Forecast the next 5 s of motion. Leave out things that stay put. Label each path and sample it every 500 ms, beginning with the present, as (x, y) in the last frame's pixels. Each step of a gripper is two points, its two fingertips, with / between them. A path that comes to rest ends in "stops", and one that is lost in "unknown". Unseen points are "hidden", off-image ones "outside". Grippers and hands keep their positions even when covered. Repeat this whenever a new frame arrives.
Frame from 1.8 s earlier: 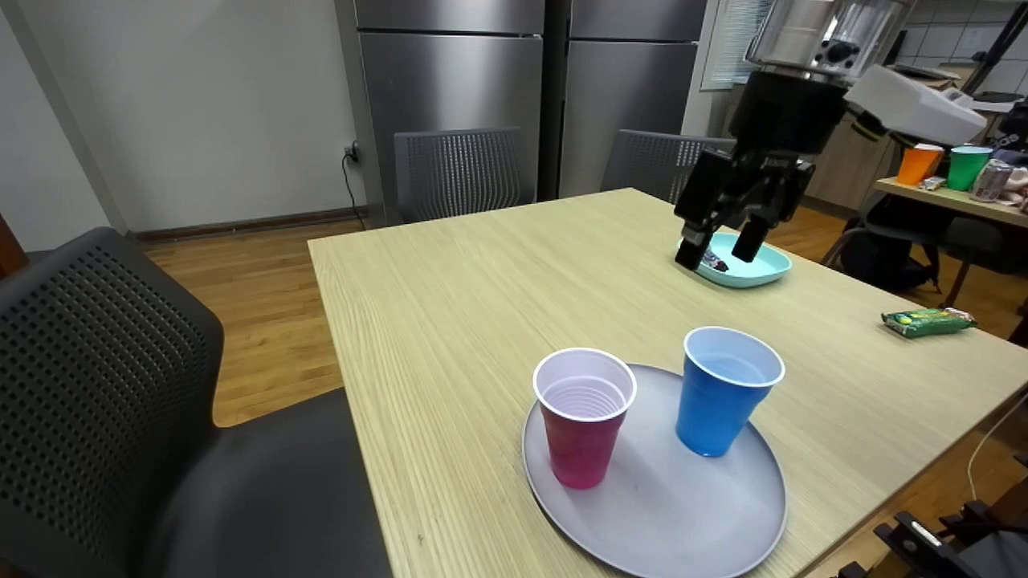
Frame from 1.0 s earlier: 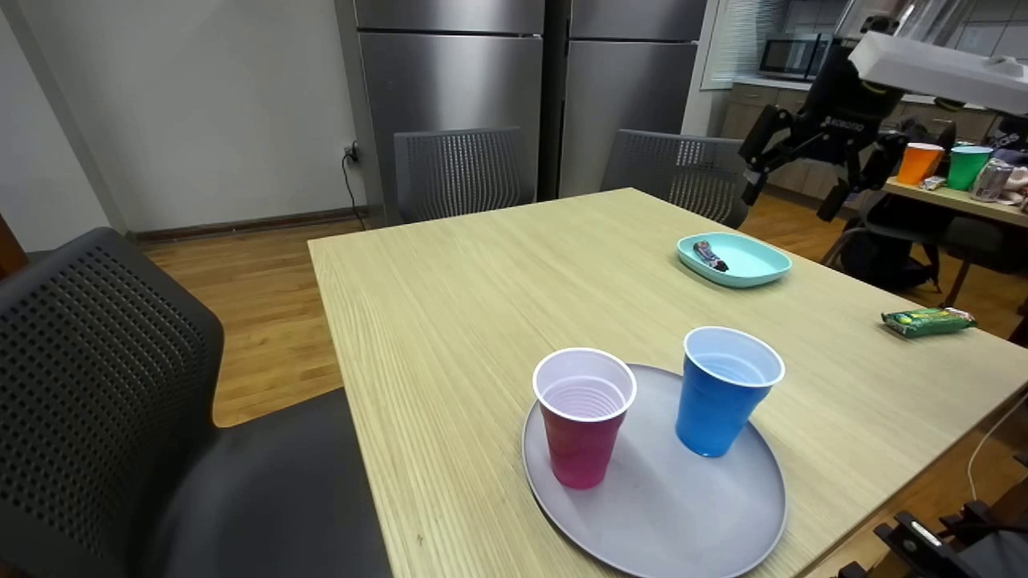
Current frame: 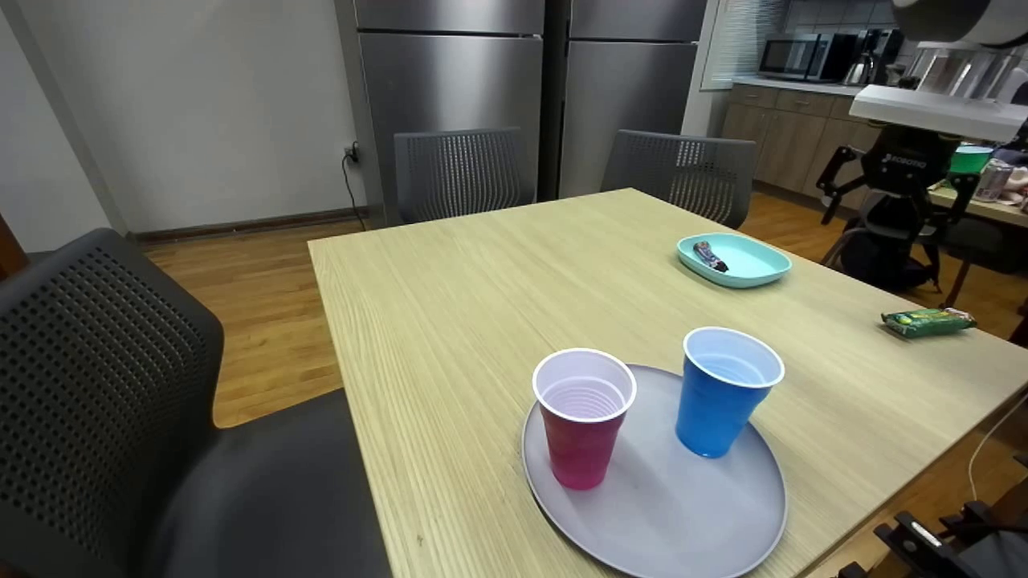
gripper: (903, 248)/(828, 225) (916, 265)/(849, 241) (901, 275)/(840, 252) (897, 275)/(838, 252) (909, 279)/(848, 256) (931, 293)/(871, 268) (948, 311)/(888, 286) (947, 326)/(887, 302) (944, 331)/(885, 307) (923, 330)/(896, 318) (921, 327)/(895, 316)

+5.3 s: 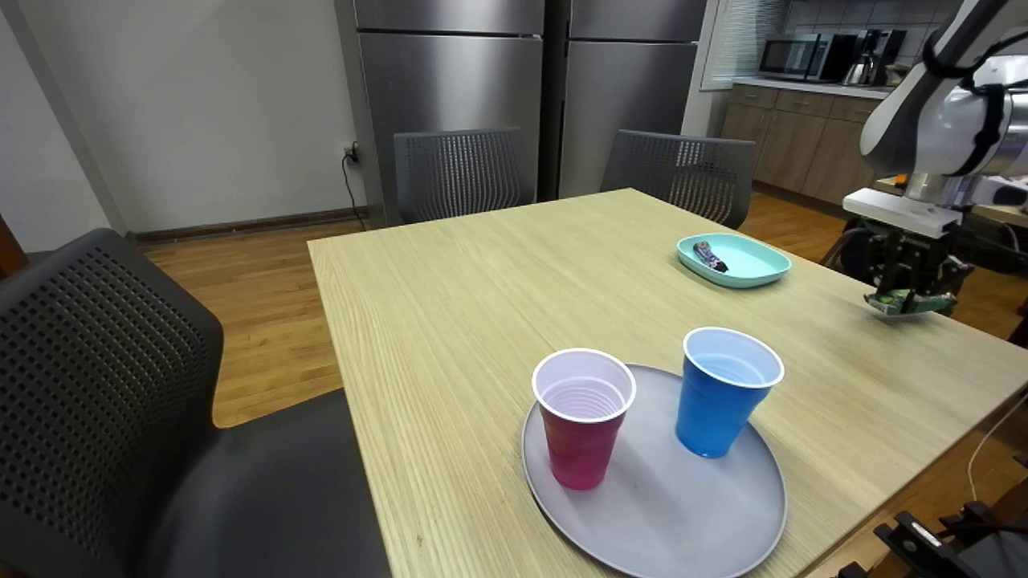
green snack bar: (909, 302) (866, 271) (822, 249) (791, 237) (780, 235) (768, 232) (760, 239) (754, 252) stops
gripper: (909, 311)/(884, 301) (866, 279)/(842, 269) (823, 256)/(800, 247) (789, 245)/(767, 237) (774, 243)/(752, 237) (771, 246)/(748, 242) (773, 243)/(750, 240) (800, 240)/(751, 233) (841, 246)/(784, 239) (905, 232)/(838, 228) (953, 238)/(877, 233)

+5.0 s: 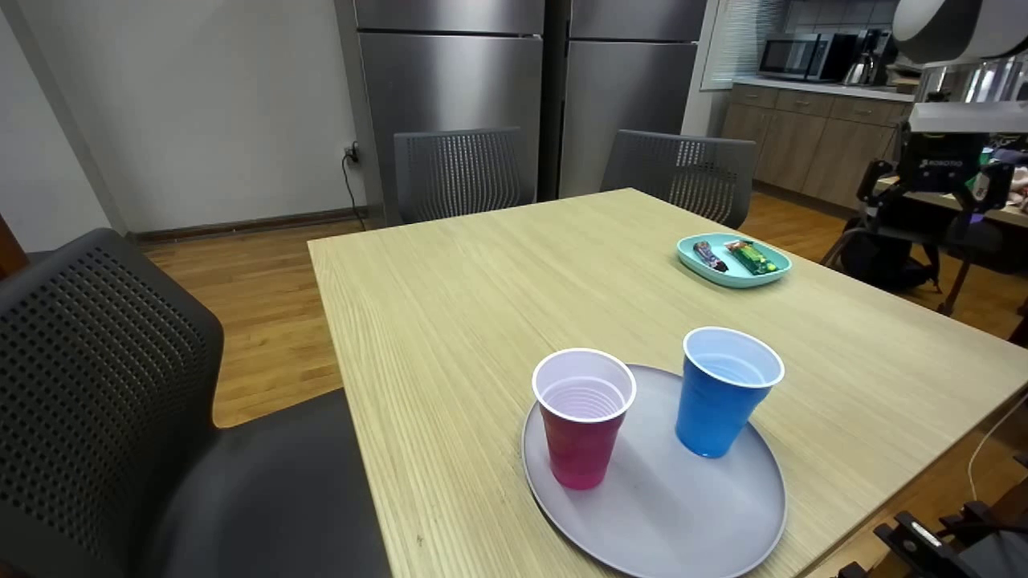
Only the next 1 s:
gripper: (953, 238)/(877, 233) (996, 251)/(914, 246) outside/(952, 261)

